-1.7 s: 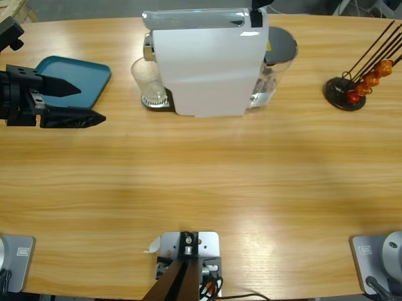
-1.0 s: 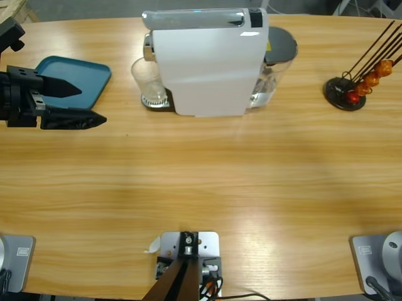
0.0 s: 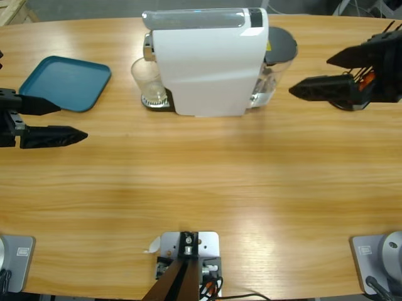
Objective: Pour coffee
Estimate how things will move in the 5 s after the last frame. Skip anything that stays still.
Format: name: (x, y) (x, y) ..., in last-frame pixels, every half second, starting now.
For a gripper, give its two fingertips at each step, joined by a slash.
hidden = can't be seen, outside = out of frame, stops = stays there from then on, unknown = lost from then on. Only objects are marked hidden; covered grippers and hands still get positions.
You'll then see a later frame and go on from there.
robot's left gripper: (43, 106)/(66, 134) (31, 90)/(60, 116) (40, 103)/(62, 138) (18, 120)/(32, 164) (9, 63)/(32, 98) (35, 76)/(51, 115) (45, 71)/(62, 108) (46, 75)/(64, 111) stops
robot's right gripper: (309, 86)/(345, 59) (318, 108)/(353, 78) (337, 102)/(373, 70) (346, 128)/(379, 94) (348, 124)/(385, 92) (348, 122)/(385, 91) (341, 122)/(378, 93) (337, 122)/(373, 95) (335, 123)/(371, 96) (333, 124)/(370, 97) (332, 124)/(369, 97)

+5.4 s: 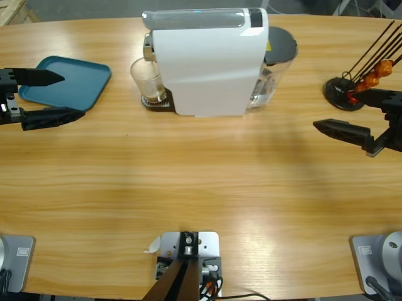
robot's left gripper: (45, 76)/(63, 112) (46, 77)/(64, 113) (46, 77)/(64, 113) (46, 77)/(64, 113) (46, 78)/(64, 114) (48, 79)/(66, 115) (63, 79)/(78, 116) (96, 64)/(107, 98) (112, 59)/(122, 89) (120, 56)/(129, 84) (126, 53)/(135, 80)
robot's right gripper: (332, 124)/(369, 98) (327, 125)/(363, 98) (326, 128)/(363, 102) (326, 128)/(363, 102) (326, 128)/(363, 102) (326, 128)/(362, 101) (326, 127)/(363, 101) (326, 126)/(363, 100) (326, 125)/(362, 99) (325, 126)/(361, 99) (321, 127)/(357, 101)

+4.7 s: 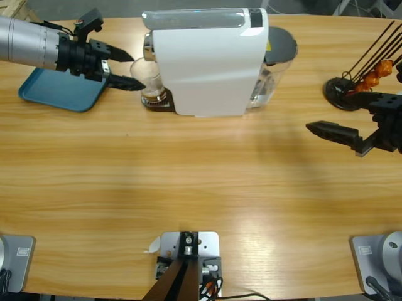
clear glass cup: (150, 81) (150, 81) (150, 81) (150, 81) (150, 80) (150, 80) (141, 77) (109, 68) (78, 67) (59, 72) (62, 74)
robot's left gripper: (124, 56)/(133, 83) (128, 52)/(137, 79) (135, 54)/(143, 81) (141, 55)/(146, 71) (144, 64)/(145, 67) (146, 65)/(146, 65) (145, 65)/(145, 65) (114, 59)/(114, 59) (54, 59)/(54, 59) (48, 62)/(48, 62) (42, 59)/(65, 69)

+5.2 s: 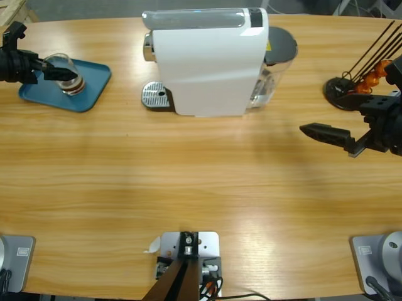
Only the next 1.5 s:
robot's left gripper: (44, 64)/(66, 75) outside/(22, 72) outside outside

